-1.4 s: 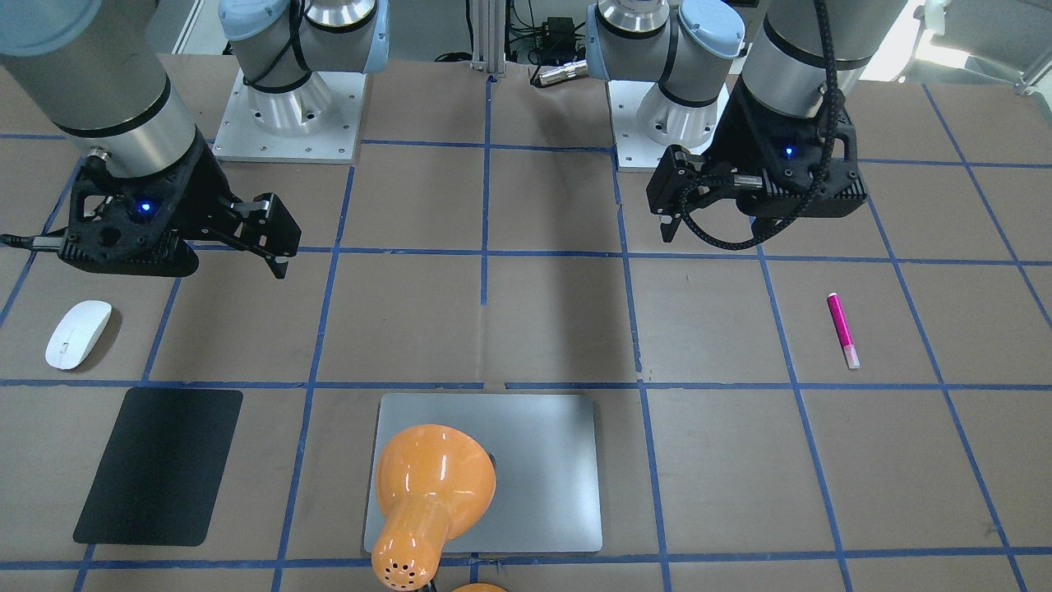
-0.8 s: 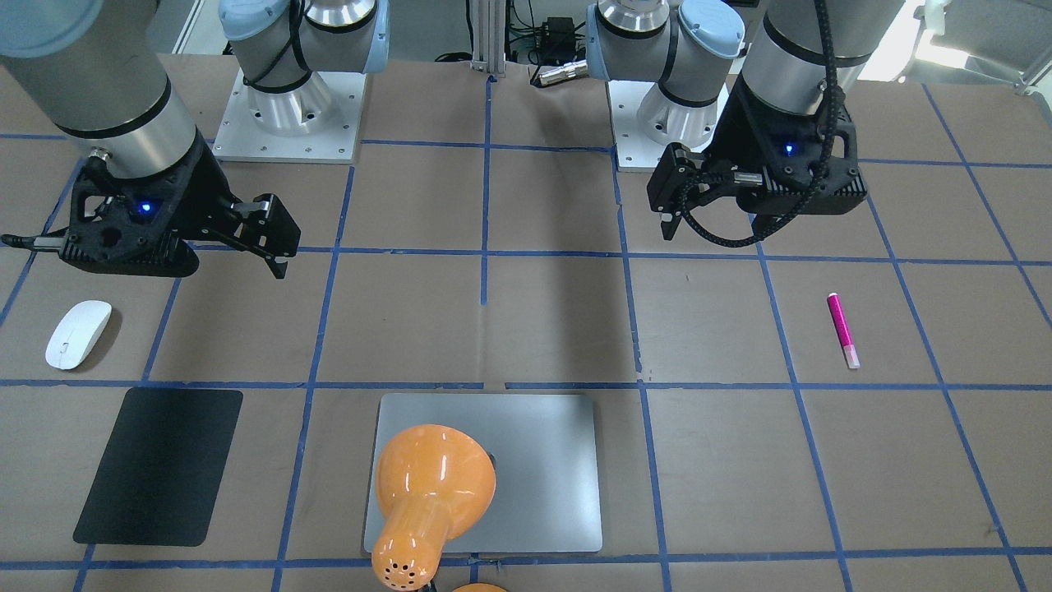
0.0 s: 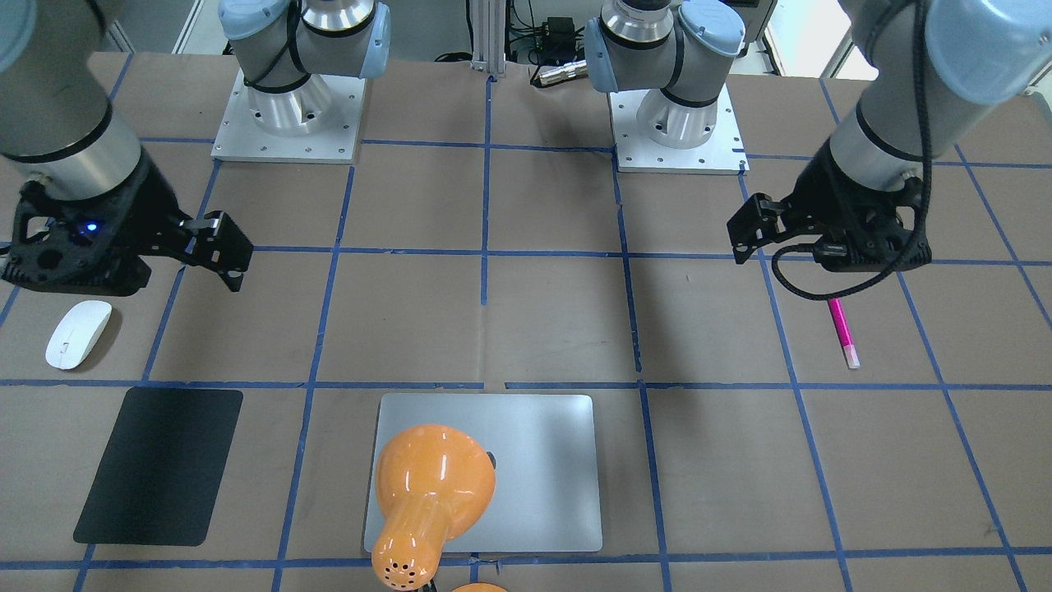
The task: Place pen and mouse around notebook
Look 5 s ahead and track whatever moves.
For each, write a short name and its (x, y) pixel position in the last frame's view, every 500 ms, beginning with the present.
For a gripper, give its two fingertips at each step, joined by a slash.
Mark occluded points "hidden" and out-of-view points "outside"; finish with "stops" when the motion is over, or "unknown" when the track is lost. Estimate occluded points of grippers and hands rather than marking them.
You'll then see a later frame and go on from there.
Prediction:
pink pen: (843, 331) (843, 331) (843, 331) (843, 331) (843, 331) (806, 333) (762, 337) (692, 336) (589, 330) (527, 326) (483, 324)
white computer mouse: (79, 334) (79, 334) (79, 334) (79, 334) (79, 334) (73, 348) (65, 364) (87, 402) (144, 460) (156, 460) (164, 460)
robot's left gripper: (810, 256)/(739, 258) (849, 313)/(792, 313) (863, 338)/(810, 334) (860, 346)/(816, 343) (845, 348)/(831, 347) (850, 348)/(836, 349) (806, 352)/(795, 357) (703, 349)/(696, 359) (580, 327)/(575, 339) (522, 319)/(520, 331) (501, 323)/(498, 336)
robot's right gripper: (234, 284)/(150, 280) (124, 328)/(53, 322) (110, 320)/(46, 314) (102, 318)/(42, 311) (115, 329)/(58, 323) (110, 328)/(63, 324) (89, 333)/(47, 331) (125, 392)/(79, 394) (179, 446)/(132, 449) (186, 447)/(140, 449) (191, 445)/(122, 448)

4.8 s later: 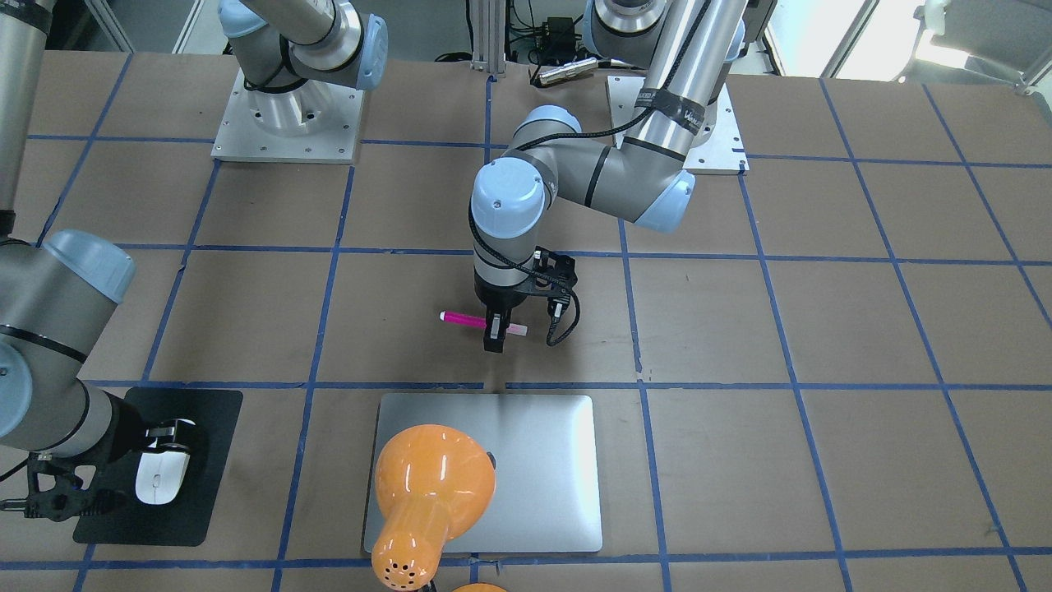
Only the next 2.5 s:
robot's left gripper: (503, 323)/(500, 336) (505, 313)/(497, 344) (555, 286)/(519, 327) (701, 220)/(641, 243) (799, 192)/(728, 196) (782, 193)/(707, 195)
robot's right gripper: (194, 445)/(126, 448) (180, 439)/(108, 442) (208, 365)/(127, 364) (294, 241)/(208, 239) (302, 219)/(215, 218) (294, 233)/(208, 231)

